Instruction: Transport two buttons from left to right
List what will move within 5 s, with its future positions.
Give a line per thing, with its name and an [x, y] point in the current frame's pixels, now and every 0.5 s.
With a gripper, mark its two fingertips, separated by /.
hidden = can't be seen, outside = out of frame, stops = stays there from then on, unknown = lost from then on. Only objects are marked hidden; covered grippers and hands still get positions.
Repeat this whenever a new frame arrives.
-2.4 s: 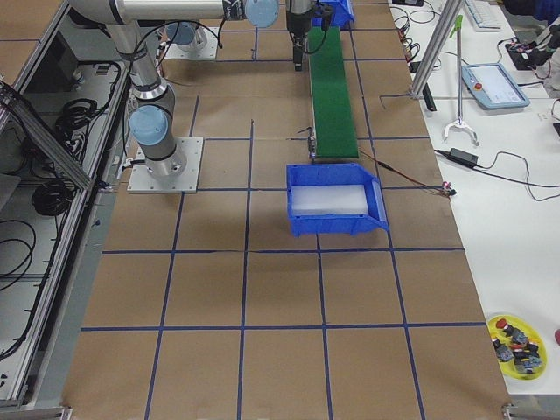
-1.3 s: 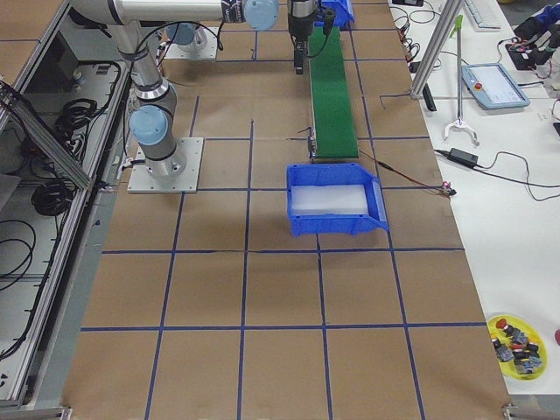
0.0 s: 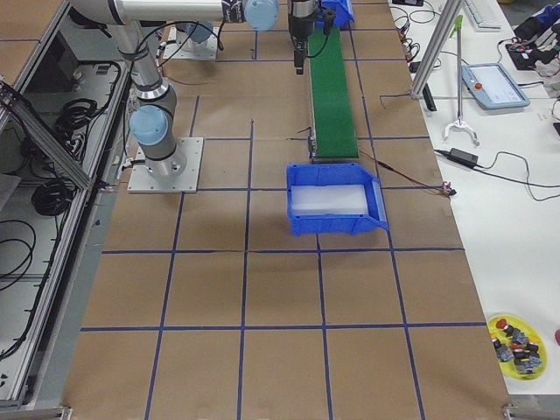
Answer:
robot's left gripper: outside outside outside outside/[307, 4] [303, 5]/[304, 14] [302, 8]/[302, 16] [303, 11]/[304, 15] outside/[308, 4] outside outside [317, 13]/[318, 17]

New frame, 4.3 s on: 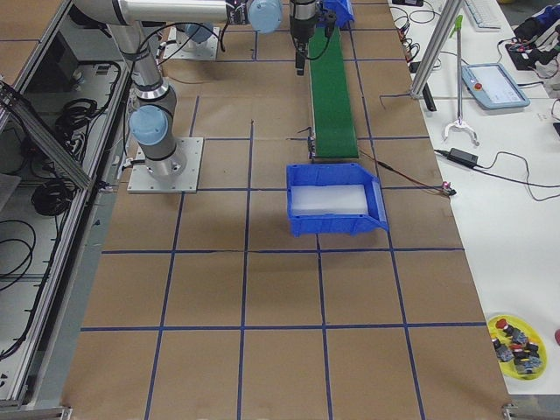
yellow-capped push button: hidden hidden hidden hidden [325, 45] [325, 48] [325, 51] [326, 54] [326, 58] [326, 62] [326, 65]
robot's left gripper: outside [315, 0]/[316, 4] [321, 29]/[322, 34] [320, 40]/[321, 45] [322, 30]/[325, 41] [324, 7]/[328, 17] outside outside outside outside/[323, 3] [321, 5]/[321, 14]

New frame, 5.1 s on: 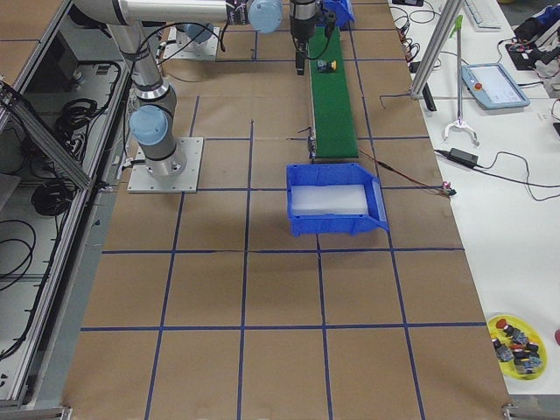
yellow-capped push button: [326, 66] [327, 70] [327, 73] [328, 76] [328, 79] [329, 83] [329, 86] [329, 90] [330, 94] [331, 98] [331, 102]
robot's left gripper: [321, 7]/[321, 16] [322, 9]/[322, 16] [324, 6]/[324, 10] outside outside outside [324, 8]/[325, 12] [320, 26]/[321, 31] [321, 32]/[322, 38] [325, 18]/[326, 29] outside/[316, 5]
robot's right gripper: [304, 57]/[301, 74] [304, 57]/[301, 75] [304, 58]/[301, 75] [304, 58]/[301, 75] [304, 58]/[301, 76] [304, 58]/[301, 76] [304, 59]/[301, 76] [316, 65]/[313, 83] [338, 75]/[336, 93] [344, 87]/[343, 104] [341, 92]/[339, 109]

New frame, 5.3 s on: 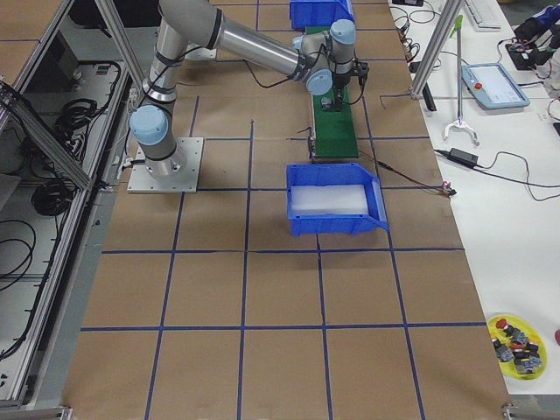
yellow-capped push button: [332, 104] [335, 106] [339, 107] [353, 119] [350, 143] [330, 172] [316, 194] [315, 200] stops
red-capped push button: hidden hidden hidden hidden hidden hidden [325, 58] [325, 61] [326, 64] [326, 68] [326, 70]
robot's right gripper: [339, 94]/[337, 111] [334, 100]/[333, 116] [330, 108]/[331, 115] [351, 114]/[353, 122] [351, 148]/[355, 158] [326, 177]/[330, 187] [310, 193]/[313, 203] [308, 199]/[311, 209] [309, 193]/[313, 209] [318, 181]/[324, 204] [336, 150]/[339, 174]

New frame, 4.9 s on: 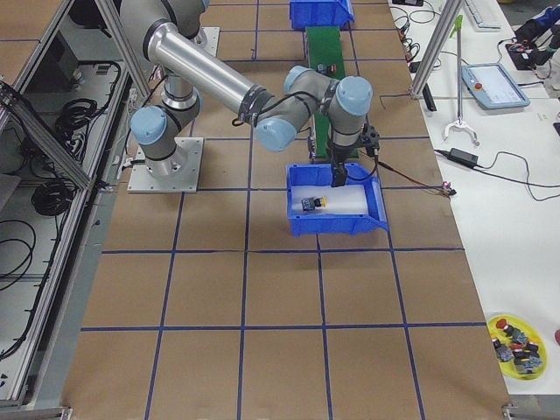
red-capped push button: [326, 70] hidden hidden [328, 82] [328, 84] [329, 88] [329, 91] [330, 95] [330, 99] [331, 102] [331, 106]
robot's right gripper: [329, 162]/[334, 186] [345, 122]/[345, 145] [346, 101]/[344, 121] [341, 71]/[337, 88] [340, 68]/[337, 84] [340, 70]/[338, 87] [340, 73]/[338, 89] [340, 73]/[337, 89] [339, 79]/[337, 95] [340, 84]/[339, 101] [332, 92]/[330, 109]

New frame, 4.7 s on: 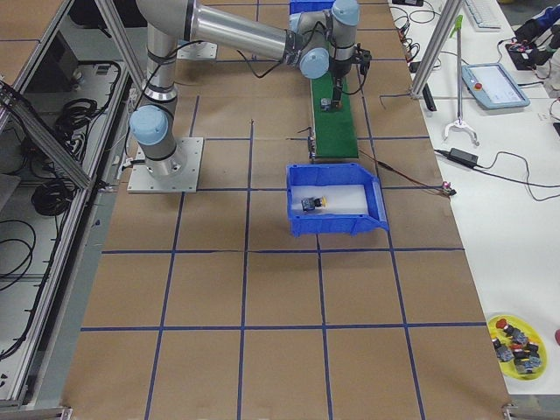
red-capped push button: [331, 104] [331, 108] [332, 112] [333, 115] [337, 115] [341, 134] [345, 160] [349, 186] [347, 195] [344, 201] [342, 205]
robot's right gripper: [337, 87]/[335, 104] [331, 95]/[329, 112] [331, 101]/[329, 118] [329, 110]/[328, 125] [331, 117]/[331, 124] [349, 126]/[351, 134] [356, 166]/[359, 175] [345, 187]/[348, 197] [337, 195]/[340, 205] [336, 195]/[340, 209] [342, 183]/[348, 206]

